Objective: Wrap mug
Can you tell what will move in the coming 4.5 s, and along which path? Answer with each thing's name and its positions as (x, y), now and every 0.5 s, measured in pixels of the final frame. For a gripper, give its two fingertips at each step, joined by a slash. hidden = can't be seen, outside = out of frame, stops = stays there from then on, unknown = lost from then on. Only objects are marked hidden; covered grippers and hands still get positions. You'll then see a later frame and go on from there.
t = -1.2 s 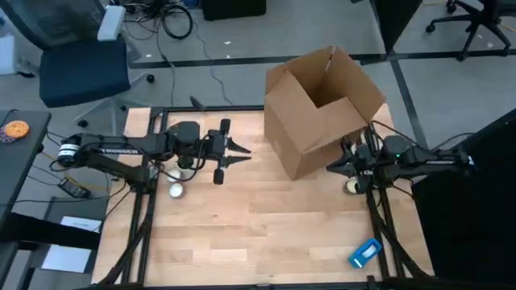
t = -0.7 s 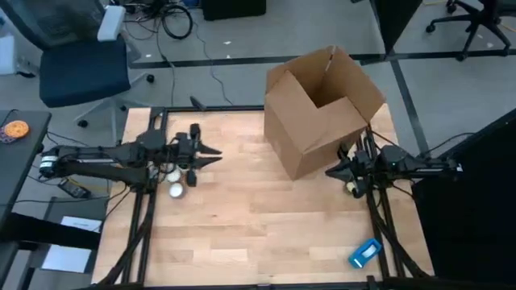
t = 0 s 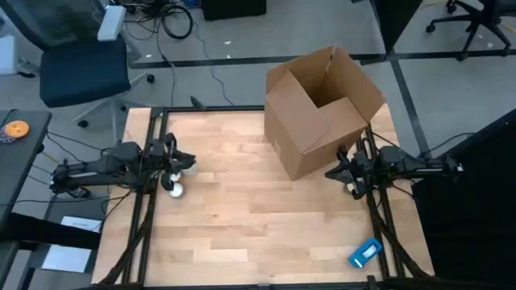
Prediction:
left gripper: (196, 161)/(196, 156) (202, 167)/(201, 163) (205, 170)/(204, 166) stops

